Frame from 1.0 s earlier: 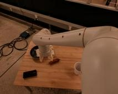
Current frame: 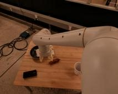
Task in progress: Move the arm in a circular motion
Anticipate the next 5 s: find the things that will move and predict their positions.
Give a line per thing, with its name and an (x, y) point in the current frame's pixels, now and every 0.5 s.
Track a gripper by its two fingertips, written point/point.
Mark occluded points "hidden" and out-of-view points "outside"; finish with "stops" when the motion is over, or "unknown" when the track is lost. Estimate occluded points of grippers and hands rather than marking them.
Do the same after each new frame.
robot's right gripper: (42, 62)/(53, 61) (42, 62)/(53, 61) (42, 62)/(53, 61) (42, 62)/(53, 61) (48, 60)/(59, 59) (55, 52)/(66, 52) (50, 47)/(60, 45) (40, 49)/(50, 46) (33, 58)/(43, 53) (38, 65)/(50, 61) (54, 61)/(66, 60)

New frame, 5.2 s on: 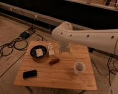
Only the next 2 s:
robot's right gripper: (59, 57)/(71, 56) (61, 48)/(72, 46) (50, 44)/(60, 42) (37, 50)/(46, 46) (31, 64)/(42, 58)

